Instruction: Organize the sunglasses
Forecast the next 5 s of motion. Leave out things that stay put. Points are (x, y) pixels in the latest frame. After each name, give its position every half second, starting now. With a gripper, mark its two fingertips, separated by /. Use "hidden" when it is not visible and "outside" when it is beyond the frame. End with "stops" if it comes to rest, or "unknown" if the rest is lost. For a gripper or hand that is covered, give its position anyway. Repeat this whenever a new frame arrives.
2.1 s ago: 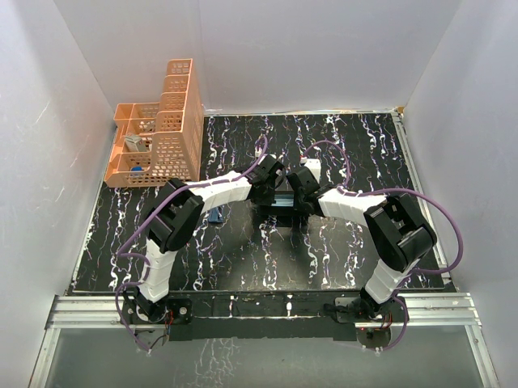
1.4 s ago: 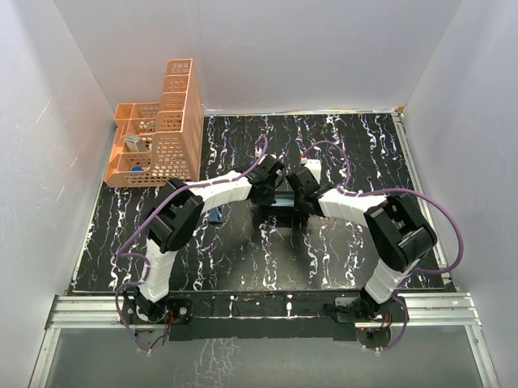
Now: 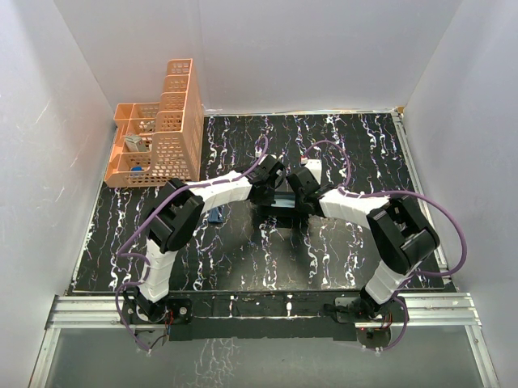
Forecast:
robot's left gripper: (265, 204)/(266, 204) (263, 204)/(265, 204) (267, 200)/(268, 200) (275, 198)/(275, 198) stops

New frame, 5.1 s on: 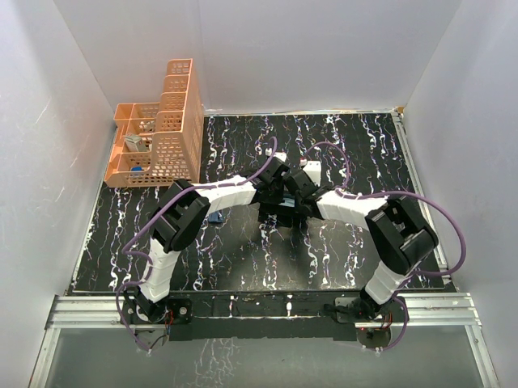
robot's left gripper: (278, 200)/(279, 200) (278, 200)/(279, 200) (277, 199)/(278, 199) (276, 198)/(277, 198) (276, 198)/(277, 199) (274, 197)/(275, 197) (274, 199)/(275, 200) (282, 190)/(283, 191) (275, 189)/(276, 189) (274, 182)/(275, 183) (275, 182)/(276, 182)
robot's right gripper: (305, 205)/(306, 205) (299, 199)/(301, 199) (294, 195)/(296, 195) (297, 201)/(298, 201) (298, 199)/(300, 199) (299, 197)/(300, 197) (304, 201)/(305, 202) (303, 195)/(305, 196) (304, 205)/(305, 205) (300, 221)/(302, 221) (297, 225)/(299, 225)

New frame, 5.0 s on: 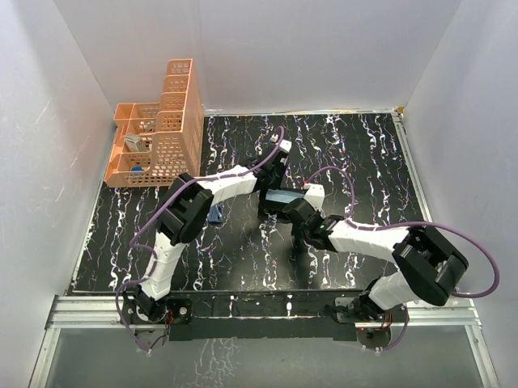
black glasses case: (282, 205) (282, 205) (280, 207) (284, 211) (288, 216) (292, 218) stops
light blue cloth: (283, 196) (282, 198) (278, 203) (281, 210) (284, 213) (287, 217) stops
robot's left gripper: (275, 182)/(275, 183) (276, 185)/(276, 185) (269, 194)/(270, 194) (268, 204)/(269, 204) (269, 212)/(269, 212) (271, 220)/(272, 221) (274, 221)/(274, 221) (274, 225)/(274, 226) (259, 203)/(260, 203) (222, 192)/(224, 192) (206, 193)/(210, 192)
robot's right gripper: (297, 225)/(299, 225) (297, 221)/(299, 222) (300, 213)/(302, 213) (300, 212)/(302, 212) (303, 213)/(305, 214) (306, 214)/(308, 215) (312, 215)/(313, 215) (316, 212)/(317, 212) (306, 208)/(309, 209) (256, 207)/(260, 207) (230, 210)/(236, 210)

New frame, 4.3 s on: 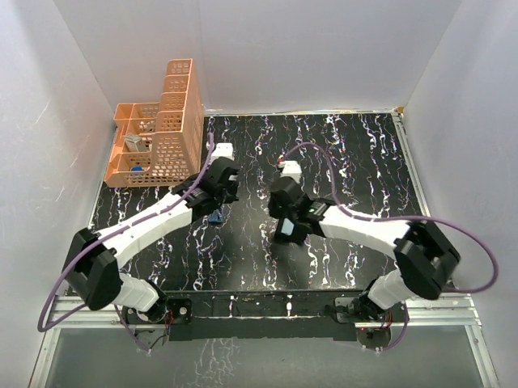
blue sunglasses: (217, 203) (217, 203) (217, 203) (217, 203) (218, 202) (222, 202) (234, 200) (266, 198) (292, 206) (301, 214) (301, 216)
robot's left gripper: (230, 190)/(231, 190) (210, 192)/(214, 191) (204, 196)/(209, 195) (202, 195)/(207, 194) (201, 198)/(205, 197) (201, 198)/(205, 197) (203, 198)/(206, 197) (214, 203)/(219, 202) (235, 215)/(239, 215) (241, 216)/(245, 216) (245, 218)/(250, 218)
robot's right gripper: (269, 204)/(273, 204) (237, 209)/(242, 209) (220, 204)/(227, 204) (215, 204)/(221, 204) (214, 205)/(220, 205) (213, 204)/(214, 204) (231, 206)/(233, 206) (261, 199)/(263, 199) (286, 213)/(287, 213) (297, 221)/(298, 222) (295, 222)/(297, 223)

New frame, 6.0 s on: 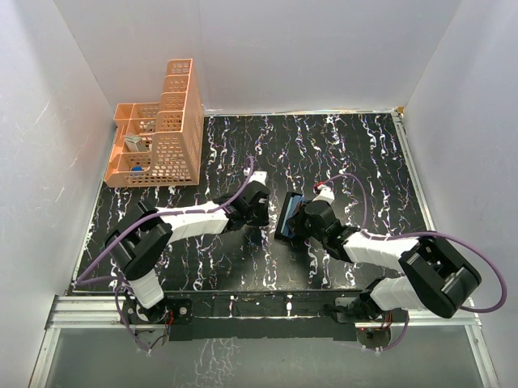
robot's right gripper: (288, 220)/(290, 220) (284, 218)/(286, 218) (284, 217)/(285, 218) (282, 216)/(283, 216) (280, 214)/(282, 214) (283, 215)/(288, 216) (286, 215)/(291, 216) (295, 209)/(299, 210) (299, 211)/(303, 212) (297, 209)/(301, 210) (298, 203)/(301, 204)

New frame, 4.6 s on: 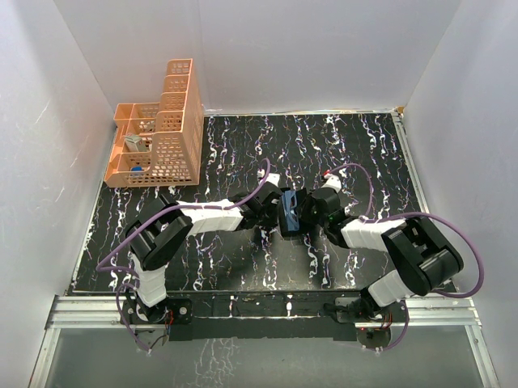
robot's right gripper: (298, 208)/(301, 209) (297, 202)/(300, 203) (296, 203)/(298, 203) (292, 203)/(295, 204) (293, 200)/(296, 201) (295, 204)/(296, 204) (289, 210)/(291, 210) (286, 211)/(288, 211) (290, 209)/(291, 209) (298, 203)/(300, 204) (312, 203)/(314, 203)

